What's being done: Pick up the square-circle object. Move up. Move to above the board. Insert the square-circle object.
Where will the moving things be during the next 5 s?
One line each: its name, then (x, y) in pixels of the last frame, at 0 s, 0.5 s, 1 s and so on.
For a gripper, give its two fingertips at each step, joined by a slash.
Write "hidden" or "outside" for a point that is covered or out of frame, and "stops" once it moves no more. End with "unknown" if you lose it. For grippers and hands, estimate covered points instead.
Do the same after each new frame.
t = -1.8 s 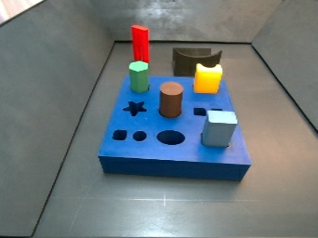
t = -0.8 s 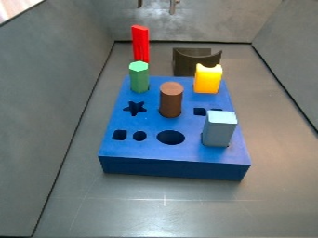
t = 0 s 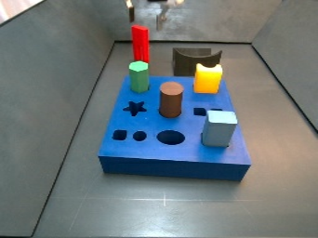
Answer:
red square-circle peg: (141, 44) (144, 45) (145, 45) (145, 45) (144, 44) (142, 40) (141, 24) (141, 7) hidden hidden hidden
gripper: (159, 30)/(134, 23) (159, 36)/(136, 29) (154, 40)/(141, 35) (153, 38)/(143, 35) (151, 39)/(141, 36) (150, 35)/(139, 31) (149, 18)/(138, 15) outside outside outside outside

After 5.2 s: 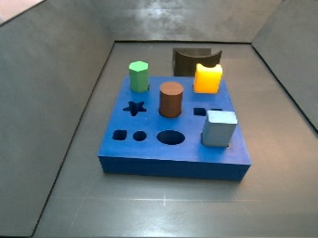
red square-circle peg: hidden hidden hidden hidden (170, 15) (158, 42) (146, 68) (137, 87) (134, 93) (133, 99) (131, 104)
gripper: outside outside outside outside (190, 10)/(161, 9) (179, 42)/(150, 41) (162, 67)/(132, 68) (153, 74)/(125, 74) (149, 80)/(121, 80) (151, 92)/(125, 92) (146, 95)/(120, 94)

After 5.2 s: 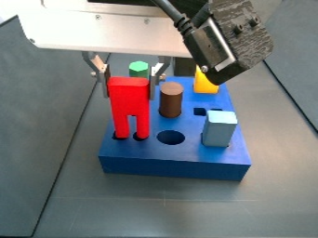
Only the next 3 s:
red square-circle peg: (130, 106) (129, 107) (129, 108) (127, 109) (126, 109) (124, 110) (135, 120)
gripper: (145, 96)/(119, 95) (146, 97)/(120, 95) (144, 98)/(118, 96) (145, 97)/(119, 95) (136, 98)/(111, 96) (139, 102)/(114, 100) (149, 113)/(125, 111)

